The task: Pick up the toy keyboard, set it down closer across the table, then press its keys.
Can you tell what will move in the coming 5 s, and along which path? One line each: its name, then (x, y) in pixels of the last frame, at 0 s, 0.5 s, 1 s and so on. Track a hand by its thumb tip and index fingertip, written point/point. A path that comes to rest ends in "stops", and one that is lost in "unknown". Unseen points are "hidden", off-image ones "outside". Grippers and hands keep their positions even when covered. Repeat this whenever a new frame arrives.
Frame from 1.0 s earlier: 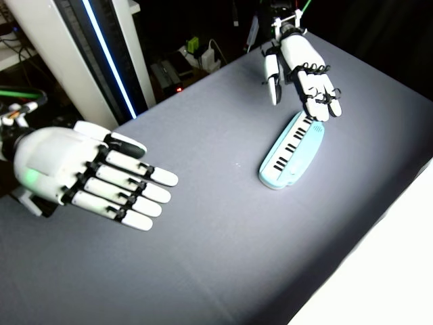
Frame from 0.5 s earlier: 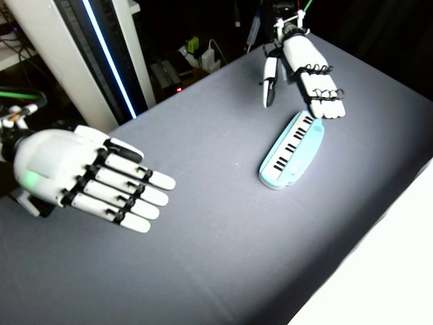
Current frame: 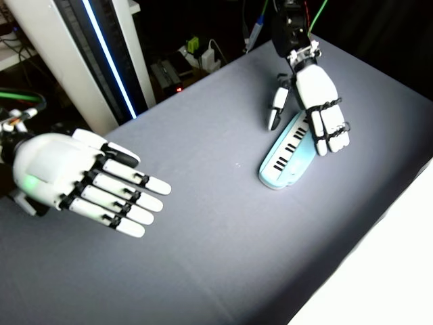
light blue toy keyboard: (292, 150) (292, 150) (287, 148) (282, 146) (258, 152) (221, 177) (203, 194) (200, 196) stops
left robot hand: (139, 162)/(169, 190) (138, 162)/(168, 192) (138, 162)/(168, 192) (138, 162)/(168, 192) (139, 159)/(168, 188) (138, 150)/(168, 177) (137, 143)/(170, 165) (136, 135)/(170, 155) (146, 140)/(180, 165) (160, 148)/(193, 182) (149, 152)/(183, 185)
right robot hand: (271, 129)/(323, 154) (269, 136)/(320, 165) (268, 135)/(313, 162) (268, 134)/(305, 160) (248, 138)/(281, 165) (217, 157)/(241, 194) (198, 172)/(214, 218) (210, 138)/(249, 182) (248, 113)/(295, 135) (291, 93)/(340, 90) (298, 86)/(353, 78)

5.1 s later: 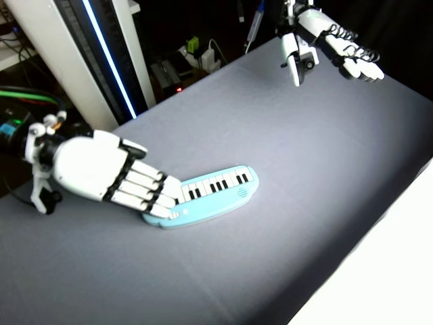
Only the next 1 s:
left robot hand: (146, 153)/(181, 186) (143, 157)/(175, 193) (128, 140)/(154, 167)
right robot hand: (298, 85)/(355, 77) (298, 85)/(357, 75) (294, 72)/(371, 58)

